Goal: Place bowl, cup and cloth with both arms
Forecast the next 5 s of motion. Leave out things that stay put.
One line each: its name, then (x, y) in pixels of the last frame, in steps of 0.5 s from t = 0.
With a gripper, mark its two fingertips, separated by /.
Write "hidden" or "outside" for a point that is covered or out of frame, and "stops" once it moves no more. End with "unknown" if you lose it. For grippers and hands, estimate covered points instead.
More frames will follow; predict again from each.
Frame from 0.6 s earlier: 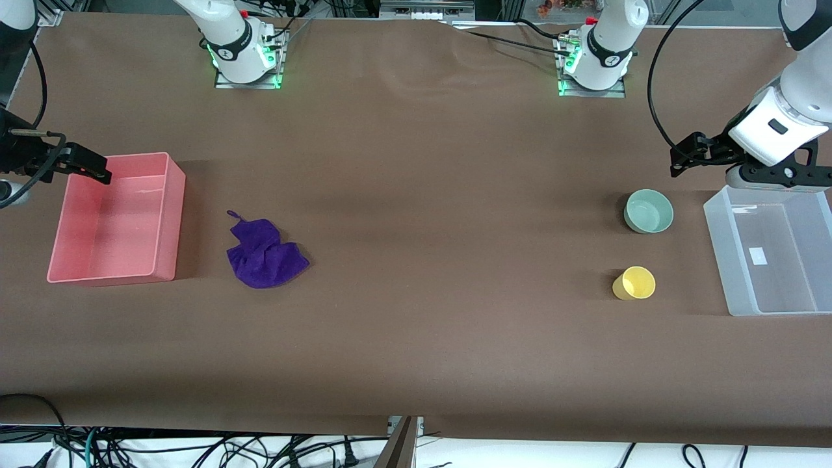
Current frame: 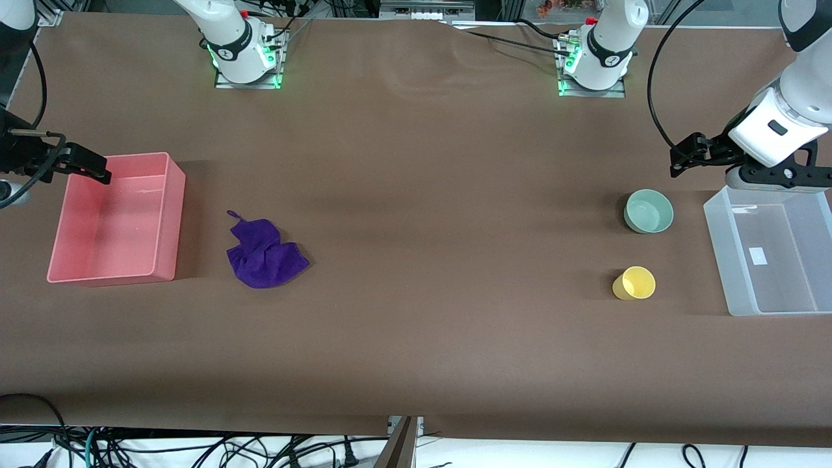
purple cloth: (265, 254) (265, 254) (265, 254) (265, 254) (265, 254) (256, 253) (214, 250) (167, 227) (118, 192) (122, 181) (131, 203)
pale green bowl: (649, 211) (649, 211) (649, 211) (649, 211) (649, 211) (654, 210) (678, 208) (719, 212) (771, 221) (762, 237) (762, 237)
robot's left gripper: (674, 172)/(725, 175) (671, 158)/(720, 160) (683, 192)/(726, 194) (678, 207)/(716, 210) (648, 215)/(677, 219) (664, 223)/(669, 224) (681, 220)/(682, 220) (768, 213)/(769, 213) (802, 230)/(803, 230) (779, 247)/(788, 250) (780, 242)/(818, 259)
robot's right gripper: (52, 178)/(106, 179) (55, 180)/(108, 181) (108, 208)/(156, 206) (205, 252)/(241, 247) (241, 260)/(273, 254) (256, 261)/(264, 259) (216, 261)/(220, 260) (101, 219)/(106, 218) (87, 189)/(91, 188) (102, 181)/(108, 180) (71, 201)/(97, 193)

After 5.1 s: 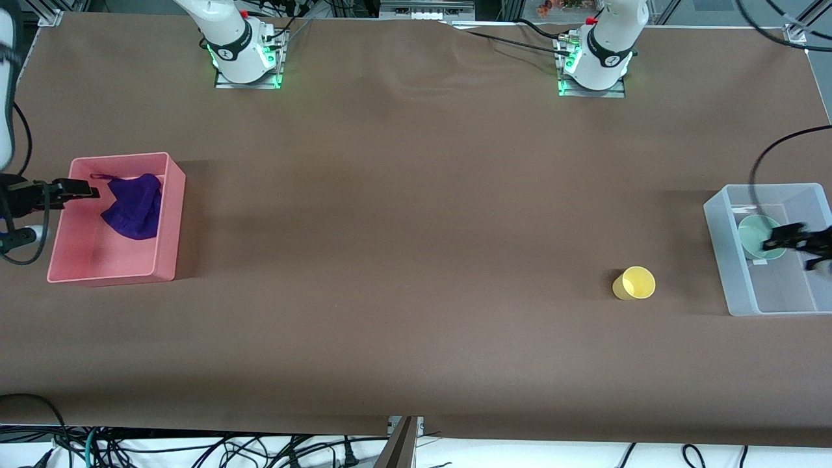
yellow cup: (634, 283) (634, 283) (634, 283) (638, 284) (691, 262) (761, 233) (773, 227) (762, 229) stops
robot's left gripper: (764, 247)/(804, 264) (663, 280)/(697, 288) (642, 283)/(667, 287) (650, 285)/(652, 285) (697, 272)/(699, 272) (805, 228)/(807, 228) (791, 229)/(794, 230) (782, 226)/(812, 239) (745, 212)/(790, 227) (693, 183)/(744, 197) (681, 168)/(732, 172)
robot's right gripper: (64, 204)/(96, 194) (86, 198)/(133, 189) (57, 205)/(109, 201) (40, 196)/(96, 195) stops

